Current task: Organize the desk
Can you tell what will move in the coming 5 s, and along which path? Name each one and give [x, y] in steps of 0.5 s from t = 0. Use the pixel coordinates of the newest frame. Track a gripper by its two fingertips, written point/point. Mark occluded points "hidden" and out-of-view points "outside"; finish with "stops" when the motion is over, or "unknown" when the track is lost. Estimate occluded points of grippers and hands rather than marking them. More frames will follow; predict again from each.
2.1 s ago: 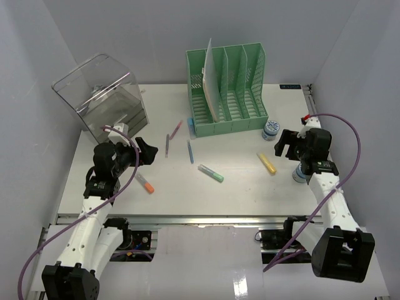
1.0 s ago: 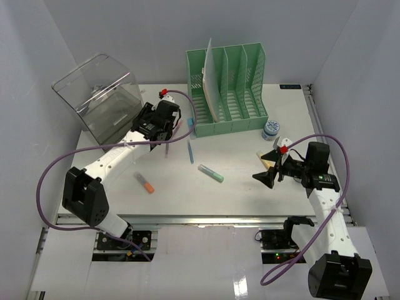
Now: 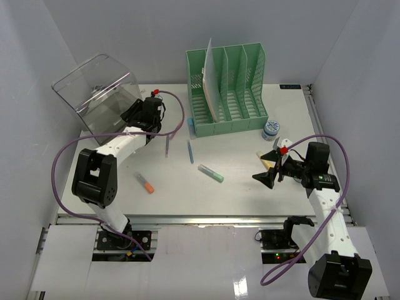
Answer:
robot's left gripper: [122, 115]/[128, 120] [122, 117]/[127, 121] [121, 114]/[126, 118] [118, 113]/[123, 116] [119, 116]/[124, 120] [120, 117]/[121, 118] [123, 118]/[124, 118] [125, 116]/[125, 116] [124, 114]/[124, 114] [124, 129]/[140, 122] [129, 137]/[131, 126]
robot's right gripper: [252, 175]/[260, 157] [252, 175]/[260, 158] [252, 175]/[260, 158] [252, 175]/[260, 158] [252, 176]/[260, 159] [252, 176]/[260, 159] [252, 177]/[260, 159] [241, 179]/[244, 161] [188, 165]/[194, 154] [189, 171]/[188, 156] [211, 176]/[207, 156]

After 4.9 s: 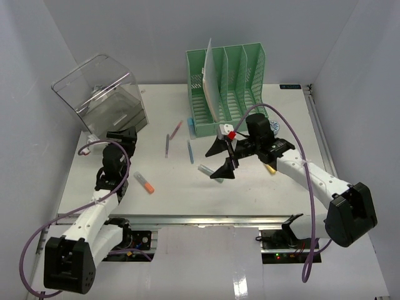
robot's left gripper: [129, 139]/[133, 127] [119, 137]/[117, 126] [113, 128]/[111, 118] [116, 125]/[114, 117] [114, 121]/[114, 121] [115, 125]/[115, 124] [117, 119]/[117, 119] [116, 113]/[116, 113] [115, 110]/[115, 110] [114, 108]/[114, 107] [114, 107]/[114, 107]
robot's right gripper: [209, 176]/[205, 156] [219, 176]/[215, 157] [221, 176]/[216, 156] [223, 174]/[218, 154] [224, 174]/[218, 155] [223, 174]/[218, 155] [213, 176]/[210, 159] [206, 163]/[212, 148] [254, 137]/[273, 131] [266, 134]/[283, 132] [262, 132]/[280, 130]

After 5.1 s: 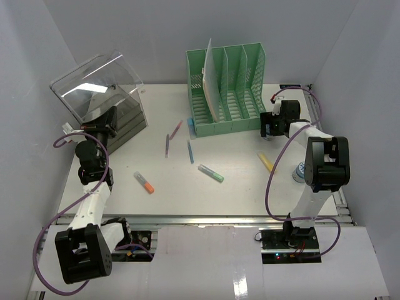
blue and white jar: [270, 130] [269, 131] [243, 140] [193, 142] [155, 119] [130, 105] [126, 110] stops
robot's right gripper: [262, 132]/[279, 131] [264, 129]/[277, 126] [248, 142]/[256, 133] [182, 143]/[177, 127] [145, 132]/[143, 117] [124, 110]/[126, 96] [124, 117]/[127, 100] [136, 131]/[135, 111] [224, 163]/[224, 142] [293, 158]/[312, 149] [299, 167]/[318, 164]

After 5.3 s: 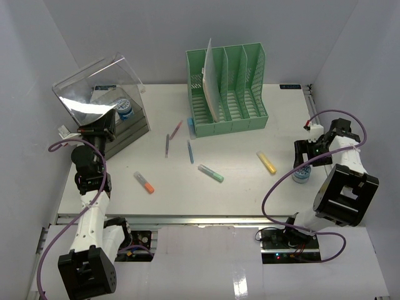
blue and white jar: [302, 173] [298, 173] [296, 173] [296, 173] [296, 172] [288, 167] [229, 155] [159, 146] [129, 133] [117, 126] [118, 123]
robot's left gripper: [113, 110]/[113, 109] [113, 110]/[113, 109] [114, 110]/[113, 109] [114, 110]/[113, 109] [114, 110]/[113, 109] [114, 110]/[113, 109] [114, 109]/[114, 109] [113, 107]/[113, 106] [110, 103]/[110, 103] stops
robot's right gripper: [294, 167]/[312, 165] [292, 168]/[308, 166] [289, 174]/[304, 171] [288, 179]/[305, 175] [289, 175]/[304, 170] [286, 174]/[297, 167] [236, 167]/[234, 150] [164, 156]/[157, 141] [120, 134]/[116, 124] [109, 125]/[106, 118] [119, 128]/[116, 118]

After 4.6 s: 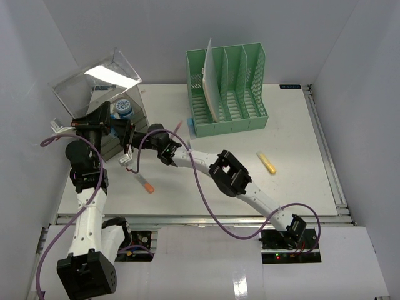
blue and white jar: [117, 125] [119, 122] [115, 112] [115, 113] [116, 119] [113, 120] [105, 119] stops
robot's left gripper: [108, 102]/[108, 101] [108, 101]/[108, 101] [107, 102]/[107, 102] [107, 103]/[107, 102] [107, 103]/[107, 102] [107, 103]/[107, 102] [108, 104]/[108, 104] [122, 141]/[121, 133] [132, 161]/[134, 154] [126, 155]/[127, 147] [122, 143]/[122, 137]
robot's right gripper: [112, 127]/[109, 120] [119, 127]/[117, 115] [112, 119]/[116, 102] [113, 123]/[121, 108] [114, 127]/[123, 113] [113, 129]/[124, 111] [124, 151]/[123, 130] [198, 178]/[192, 158] [222, 167]/[219, 154] [236, 166]/[235, 154] [237, 169]/[235, 156]

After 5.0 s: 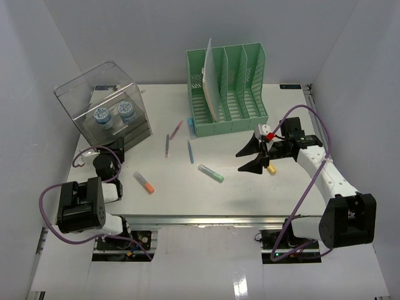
robot's left gripper: [122, 143]/[122, 137] [120, 139]/[120, 138] [127, 151]/[127, 150] [128, 160]/[130, 147] [134, 187]/[138, 176] [138, 192]/[146, 177] [143, 192]/[150, 181] [142, 193]/[150, 185] [143, 196]/[147, 192] [150, 174]/[154, 172] [134, 145]/[139, 146]

